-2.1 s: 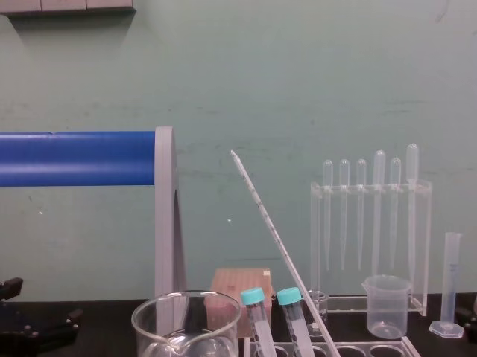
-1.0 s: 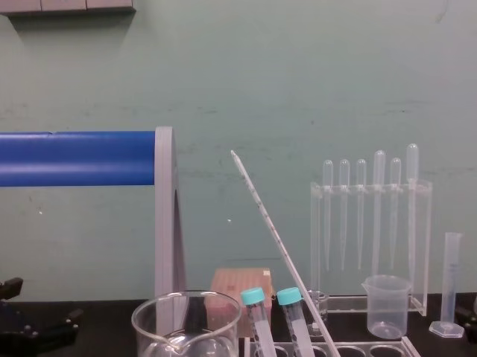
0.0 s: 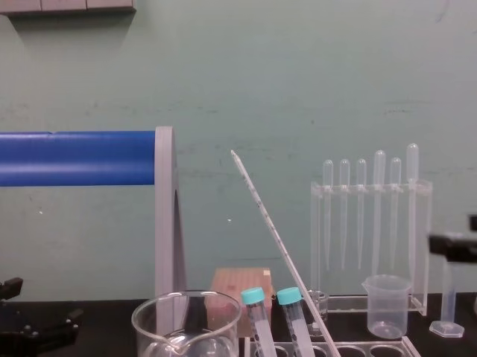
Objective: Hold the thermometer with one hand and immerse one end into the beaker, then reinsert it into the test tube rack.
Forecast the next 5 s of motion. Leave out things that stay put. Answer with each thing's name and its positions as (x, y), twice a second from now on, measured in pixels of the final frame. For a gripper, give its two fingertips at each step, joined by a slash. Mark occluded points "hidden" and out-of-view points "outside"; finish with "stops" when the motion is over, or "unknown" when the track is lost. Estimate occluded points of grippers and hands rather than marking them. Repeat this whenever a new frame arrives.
glass thermometer: (302, 285) (302, 285) (302, 285) (302, 285) (302, 285) (301, 284) (299, 276) (292, 244) (259, 134) (227, 64) (198, 151)
right black gripper: (434, 245)/(473, 222) (315, 186)/(340, 176) (259, 228)/(286, 214) (252, 234)/(280, 220) (252, 235)/(276, 223) (261, 231)/(273, 225) (267, 221)/(273, 218) (268, 210)/(274, 208) outside outside outside

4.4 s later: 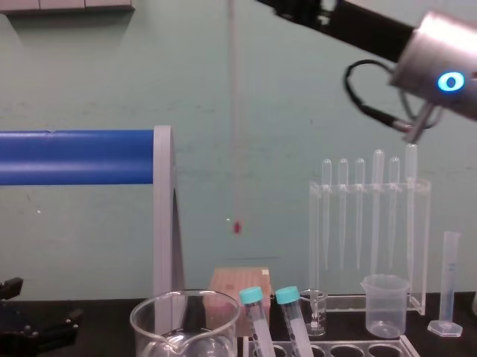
glass thermometer: (233, 46) (203, 134) (174, 221) (176, 234) (176, 245) (175, 248) (174, 251) (173, 253) (174, 255) (176, 260) (175, 259)
right black gripper: outside outside (158, 153)/(163, 152) (157, 169)/(162, 167) (155, 183)/(161, 181) (154, 186)/(159, 184) (152, 189)/(158, 187) (151, 191)/(157, 189) (151, 194)/(157, 192) (152, 199)/(158, 196) (151, 198)/(157, 196)

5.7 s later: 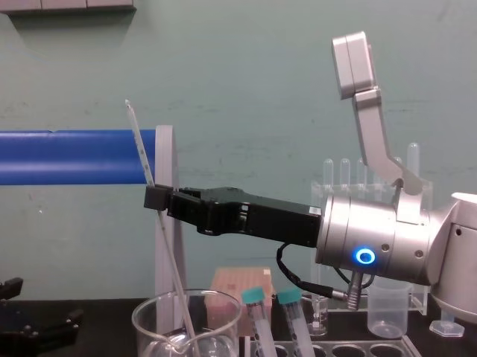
glass thermometer: (173, 259) (172, 260) (173, 261) (173, 260) (171, 261) (170, 262) (170, 263) (173, 230) (183, 147) (298, 28) (339, 176)
right black gripper: (149, 197)/(155, 196) (149, 200)/(155, 197) (150, 201)/(156, 199) (149, 200)/(155, 197) (147, 201)/(153, 199) (146, 203)/(152, 200) (146, 203)/(152, 201) (152, 167)/(157, 165) (167, 76)/(172, 74) outside (326, 103)/(332, 102)

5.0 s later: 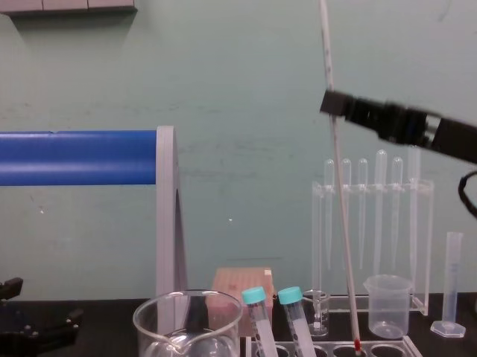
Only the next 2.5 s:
glass thermometer: (339, 176) (328, 213) (320, 251) (316, 266) (303, 281) (300, 284)
right black gripper: (326, 103)/(332, 102) (312, 145)/(318, 143) (298, 188)/(304, 186) (291, 207)/(298, 205) (283, 211)/(295, 204) (312, 202)/(342, 191)

